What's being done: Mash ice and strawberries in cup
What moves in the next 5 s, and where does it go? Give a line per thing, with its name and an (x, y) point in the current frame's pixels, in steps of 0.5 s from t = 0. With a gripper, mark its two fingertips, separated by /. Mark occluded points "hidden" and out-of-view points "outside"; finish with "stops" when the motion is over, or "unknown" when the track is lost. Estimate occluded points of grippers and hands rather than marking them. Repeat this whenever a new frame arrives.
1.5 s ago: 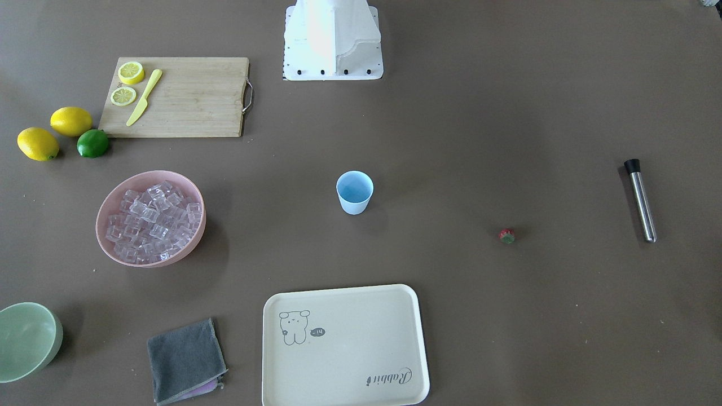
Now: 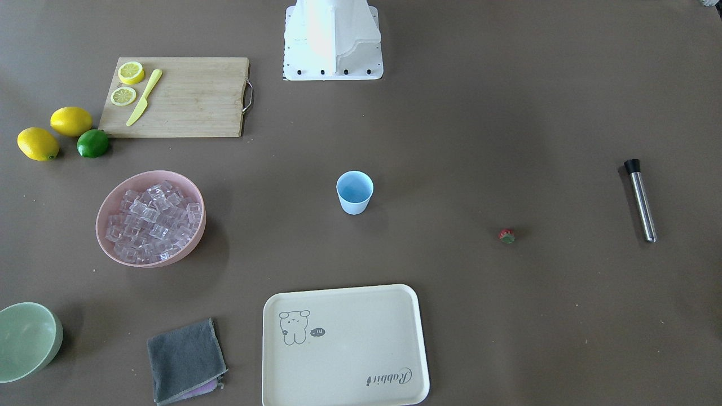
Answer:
robot's right gripper: outside outside (5, 208)/outside (162, 198)/(113, 213) (179, 191)/(135, 212) (165, 200)/(122, 223) (168, 199)/(126, 222) (172, 197)/(131, 219) (168, 196)/(130, 217) (164, 200)/(138, 214) (159, 203)/(136, 215)

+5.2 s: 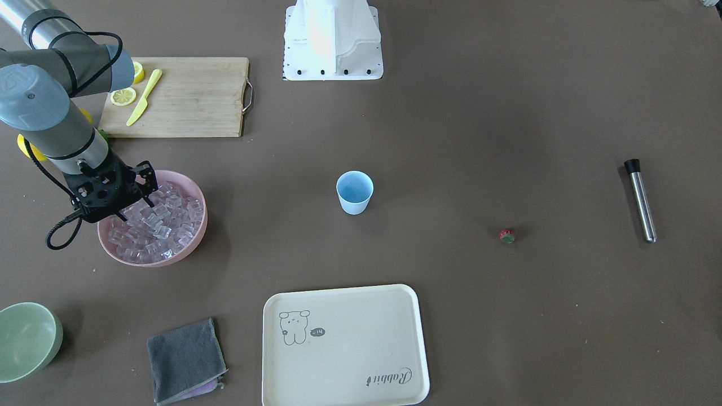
clear ice cube: (133, 213) (178, 189) (224, 168) (277, 177) (331, 187) (350, 193) stops
robot's right gripper: (153, 205)/(129, 217) (157, 193)/(130, 205) (248, 163)/(219, 170) (341, 182)/(314, 185) (365, 189)/(340, 192) (369, 184)/(345, 187) (377, 187)/(343, 193) (364, 194)/(318, 204) (217, 202)/(172, 229) (167, 207)/(130, 237) (167, 216)/(132, 243)

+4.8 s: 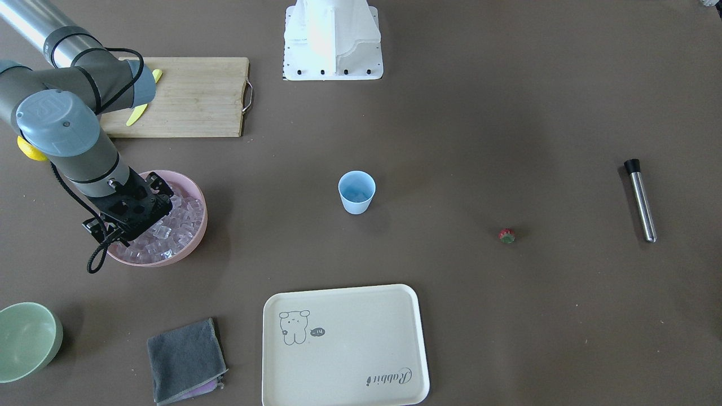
clear ice cube: (161, 219) (161, 219) (161, 219) (161, 219) (168, 215) (175, 210) (182, 206) hidden hidden hidden hidden
robot's right gripper: (165, 213)/(130, 242) (168, 214)/(134, 240) (169, 209)/(136, 235) (173, 209)/(145, 232) (172, 211)/(147, 231) (168, 213)/(149, 228) (196, 197)/(174, 211) (320, 193)/(297, 202) (369, 200)/(347, 206) (372, 195)/(351, 201) (368, 194)/(347, 200)

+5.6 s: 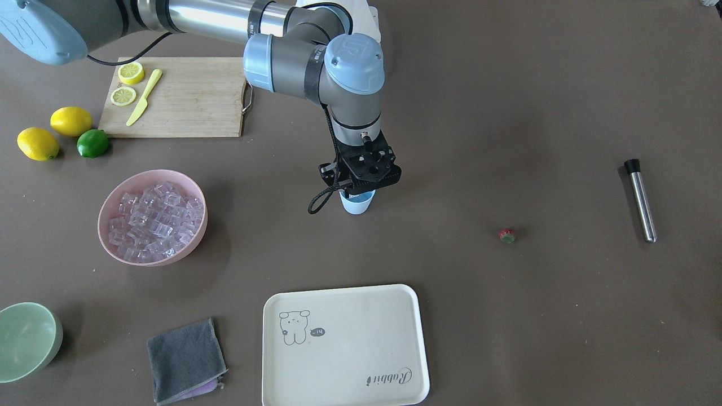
red strawberry: (507, 235) (507, 235) (507, 235) (507, 235) (507, 235) (507, 235) (507, 235) (501, 232) (470, 217) (438, 202) (380, 180)
robot's left gripper: outside outside outside (721, 199)/(668, 188) (605, 211)/(557, 196) (539, 228)/(498, 215) (520, 241)/(484, 230) (515, 242)/(491, 235) (501, 240)/(488, 238) (442, 209)/(427, 206) (372, 181)/(358, 178)
robot's right gripper: (370, 189)/(349, 195) (373, 185)/(343, 196) (351, 193)/(307, 209) (117, 242)/(59, 273) outside outside outside outside outside outside outside

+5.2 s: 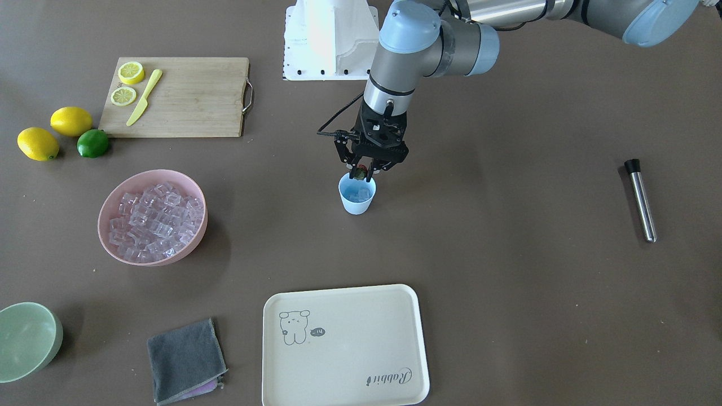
red strawberry: (360, 173) (357, 179) (353, 186) stops
steel muddler with black tip: (641, 200) (641, 200) (641, 200) (641, 200) (641, 200) (641, 200) (641, 200) (639, 200) (637, 200) (635, 200) (600, 206)
robot's left gripper: (366, 179)/(352, 176) (364, 182)/(350, 180) (372, 186)/(344, 180) (462, 214)/(419, 212) (634, 250)/(588, 250) (717, 246)/(674, 246) (692, 222)/(657, 221) (666, 222)/(631, 220) (656, 219)/(621, 217) (647, 220)/(623, 218) (636, 224)/(625, 223)

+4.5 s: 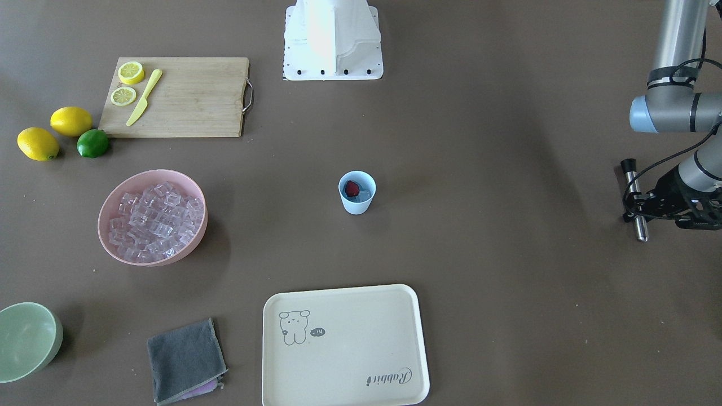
steel muddler with black tip: (635, 200) (600, 206) (565, 212) (521, 211) (457, 191) (392, 170) (345, 161) (346, 182) (348, 191) (350, 199) (353, 205)
robot's left gripper: (647, 220)/(623, 218) (636, 224)/(625, 223) (607, 239)/(595, 237) (516, 235)/(501, 230) (415, 206)/(399, 199) (363, 172)/(348, 167) (346, 168)/(331, 163) (348, 190)/(333, 185) (357, 207)/(342, 203) (354, 208)/(340, 204) (366, 225)/(351, 219)

